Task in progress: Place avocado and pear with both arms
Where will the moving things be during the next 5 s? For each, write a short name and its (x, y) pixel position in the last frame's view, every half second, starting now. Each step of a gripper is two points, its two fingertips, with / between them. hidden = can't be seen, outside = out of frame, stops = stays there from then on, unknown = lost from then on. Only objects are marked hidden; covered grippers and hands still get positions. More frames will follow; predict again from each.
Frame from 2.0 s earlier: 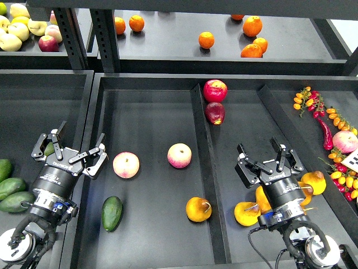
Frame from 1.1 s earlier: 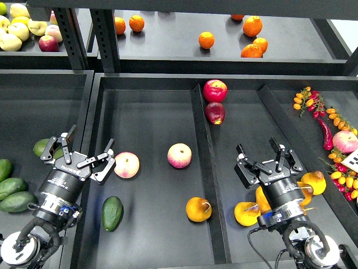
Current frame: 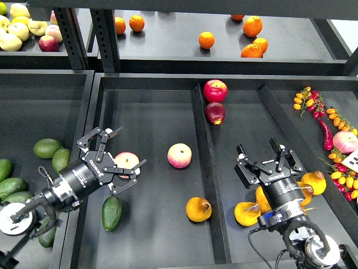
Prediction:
green avocado: (112, 214) (112, 214) (112, 214) (112, 214) (112, 214) (112, 214) (112, 214) (112, 213) (114, 212) (114, 212) (109, 206)
robot's left gripper: (129, 134)/(147, 165) (127, 143)/(128, 178) (136, 177)/(115, 204) (134, 204)/(105, 220) (130, 219)/(99, 227) (118, 209)/(88, 212) (119, 215)/(89, 217) (119, 216)/(90, 217) (118, 209)/(101, 211) (112, 211)/(108, 211) (120, 195)/(117, 195)
robot's right gripper: (269, 145)/(240, 150) (268, 145)/(239, 150) (263, 143)/(235, 147) (262, 135)/(234, 139) (261, 121)/(233, 126) (262, 119)/(234, 124) (266, 116)/(237, 121) (266, 116)/(238, 120) (267, 115)/(238, 119) (267, 115)/(238, 119) (266, 107)/(237, 111)

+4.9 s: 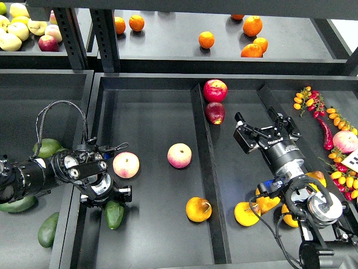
green avocado: (114, 212) (85, 171) (69, 159) (37, 181) (30, 196) (32, 198) (32, 198) (32, 199) (32, 200) (32, 200) hidden
dark green avocado: (17, 202) (17, 202) (17, 202) (17, 202) (15, 203) (7, 207) (3, 208) stops
robot's left gripper: (120, 201)/(117, 202) (91, 162)/(89, 163) (39, 160)/(35, 162) (23, 182)/(18, 185) (30, 194)/(23, 198) (33, 192)/(9, 205) (36, 180)/(6, 197) (68, 112)/(57, 140) (75, 109)/(85, 141) (81, 133)/(107, 154) (67, 148)/(96, 164)
robot's right gripper: (266, 109)/(238, 113) (261, 87)/(232, 92) (255, 72)/(225, 78) (254, 71)/(224, 78) (255, 71)/(224, 77) (255, 70)/(225, 77) (255, 71)/(225, 78) (249, 93)/(221, 99) (255, 118)/(229, 127) (274, 128)/(248, 141) (244, 138)/(227, 164)

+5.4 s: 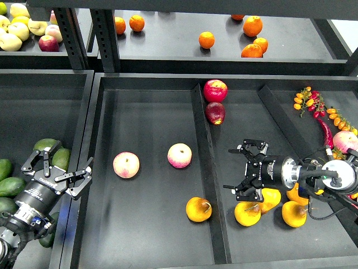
robot's left gripper: (66, 144)/(95, 160) (64, 147)/(94, 163) (67, 148)/(97, 164) (68, 149)/(97, 166) (72, 153)/(101, 171) (72, 154)/(101, 171) (73, 154)/(102, 172) (74, 155)/(103, 173) (76, 156)/(104, 174) (77, 156)/(106, 175) (78, 158)/(106, 177)
robot's right gripper: (236, 154)/(231, 185) (219, 180)/(218, 212) (212, 194)/(212, 225) (205, 203)/(206, 233) (208, 198)/(207, 223) (201, 202)/(200, 215) (198, 200)/(197, 210) (204, 198)/(201, 223) (208, 201)/(207, 223) (209, 205)/(208, 217) (204, 187)/(202, 198)

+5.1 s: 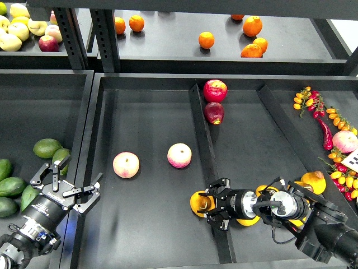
yellow-orange pear: (202, 204) (221, 175) (242, 172) (260, 191) (272, 205) (278, 213) (276, 224) stops
robot's left gripper: (78, 158)/(106, 177) (79, 159)/(107, 177) (81, 159)/(109, 178) (81, 160)/(109, 179) (82, 160)/(109, 179) (82, 161)/(110, 179) (83, 161)/(111, 180) (84, 163)/(112, 182) (84, 164)/(111, 183) (85, 163)/(113, 182) (80, 165)/(107, 181)
robot's right gripper: (203, 184)/(201, 195) (223, 161)/(220, 171) (257, 169)/(253, 181) (271, 191)/(268, 204) (286, 196)/(283, 209) (290, 212)/(286, 230) (294, 211)/(287, 236) (299, 169)/(285, 194) (268, 125)/(243, 139) (260, 125)/(234, 134) (254, 146)/(226, 156)

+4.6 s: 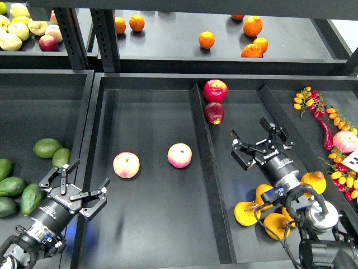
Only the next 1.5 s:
robot's left gripper: (85, 162)/(113, 181) (79, 159)/(106, 174) (65, 109)/(96, 122) (72, 120)/(103, 134)
robot's right gripper: (260, 129)/(233, 139) (253, 145)/(225, 154) (294, 120)/(260, 126) (273, 148)/(241, 155)

